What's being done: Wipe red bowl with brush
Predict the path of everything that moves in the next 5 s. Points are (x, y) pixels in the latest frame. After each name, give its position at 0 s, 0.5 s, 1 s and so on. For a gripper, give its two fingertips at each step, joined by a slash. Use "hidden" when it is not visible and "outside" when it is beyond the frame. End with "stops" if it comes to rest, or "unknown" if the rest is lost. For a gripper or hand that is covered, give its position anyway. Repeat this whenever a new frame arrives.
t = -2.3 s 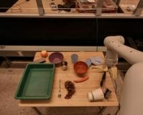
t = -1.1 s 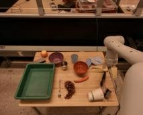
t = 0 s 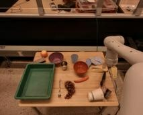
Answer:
robot's right gripper: (112, 79)/(102, 69) (112, 79)/(102, 69) (113, 79)/(101, 70) (113, 79)/(100, 70) (117, 80)/(102, 70) (120, 80)/(104, 71) (115, 79)/(100, 73) (113, 75)/(99, 71) (110, 74)/(96, 71) (111, 76)/(97, 72) (112, 77)/(97, 73)

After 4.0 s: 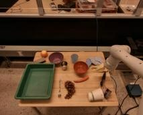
black-handled dish brush: (105, 86) (105, 86) (105, 86) (105, 86) (105, 86) (105, 86) (104, 86) (104, 86) (104, 84) (104, 78) (104, 72)
robot's right gripper: (110, 74)/(96, 71) (111, 76)/(97, 72) (112, 77)/(97, 73) (110, 79)/(96, 76) (109, 80)/(95, 77) (107, 81)/(93, 78) (103, 81)/(96, 79) (100, 80)/(97, 80) (100, 78)/(98, 77) (102, 71)/(100, 70) (104, 66)/(101, 65)

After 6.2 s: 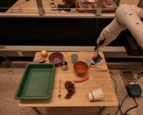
black-handled dish brush: (98, 52) (90, 54) (90, 55) (90, 55) (84, 54) (86, 56) (86, 60) (86, 61) (86, 61) (86, 60) (85, 58)
robot's right gripper: (99, 45)/(96, 43) (92, 47)/(90, 45) (92, 48)/(90, 46) (92, 48)/(89, 46) (86, 48)/(85, 46) (88, 50)/(87, 48) (89, 55)/(87, 53) (88, 55)/(87, 53) (88, 55)/(87, 53) (88, 54)/(87, 52) (88, 53)/(87, 51)

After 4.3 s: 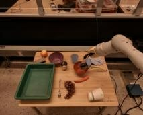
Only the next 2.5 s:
black-handled dish brush: (86, 61) (86, 59) (85, 58) (86, 58) (84, 58) (81, 60)
robot's right gripper: (89, 55)/(87, 53) (89, 53)/(87, 52) (88, 52)/(87, 50) (90, 52)/(88, 50) (87, 52)/(85, 50) (84, 54)/(83, 53)

